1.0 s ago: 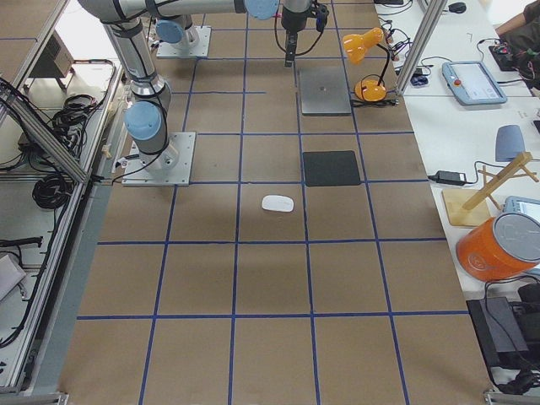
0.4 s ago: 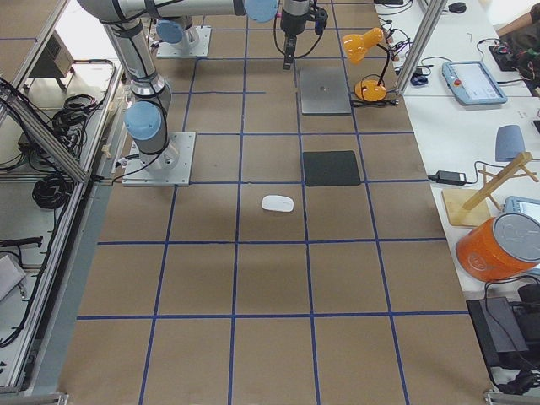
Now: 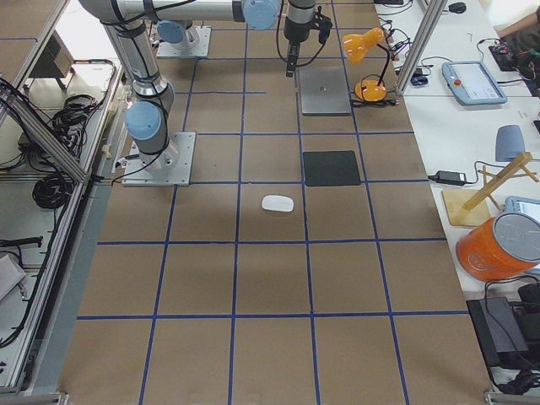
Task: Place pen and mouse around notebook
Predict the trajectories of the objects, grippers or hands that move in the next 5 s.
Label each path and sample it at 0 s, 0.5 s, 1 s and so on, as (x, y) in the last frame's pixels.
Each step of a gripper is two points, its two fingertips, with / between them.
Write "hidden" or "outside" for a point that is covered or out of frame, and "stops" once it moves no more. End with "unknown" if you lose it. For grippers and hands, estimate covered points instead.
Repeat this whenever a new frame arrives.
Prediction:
white computer mouse: (278, 203) (278, 203) (278, 203) (278, 203) (278, 203) (278, 203) (278, 203) (279, 203) (281, 202) (284, 202) (305, 184)
right gripper: (289, 77)/(289, 71) (287, 83)/(288, 77) (288, 105)/(288, 99) (290, 139)/(291, 132) (291, 169)/(292, 160) (287, 185)/(287, 175) (283, 202)/(283, 191) (281, 212)/(282, 200) (284, 211)/(285, 200) (287, 211)/(287, 199) (310, 192)/(308, 181)
left gripper: outside outside outside outside outside outside outside (277, 4)/(277, 7) (276, 8)/(276, 11) (275, 12)/(275, 16) (276, 16)/(277, 20)

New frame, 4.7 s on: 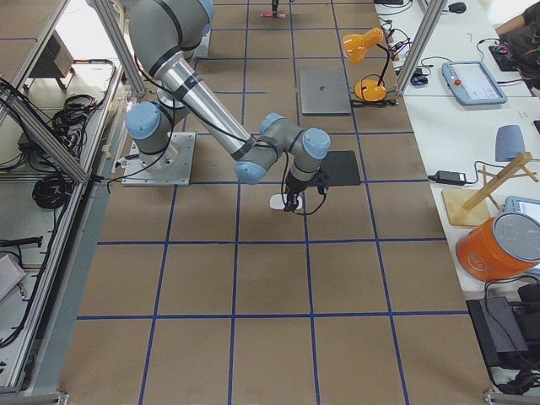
white computer mouse: (285, 202) (319, 171) (331, 163) (335, 161) stops
pink pen: (273, 15) (276, 20) (278, 42) (279, 64) (279, 77) (278, 82) (277, 87) stops
right gripper: (289, 211)/(289, 199) (325, 177)/(322, 167) (338, 170)/(335, 159) (343, 168)/(340, 157) (339, 160)/(337, 148) (327, 129)/(326, 119) (316, 98)/(315, 91) (307, 77)/(307, 72) (302, 71)/(302, 66) (296, 72)/(296, 66) (290, 75)/(290, 69)
left gripper: (275, 14)/(275, 18) (277, 18)/(279, 21) (277, 40)/(281, 43) (278, 63)/(282, 64) (278, 76)/(282, 77) outside outside outside outside outside outside

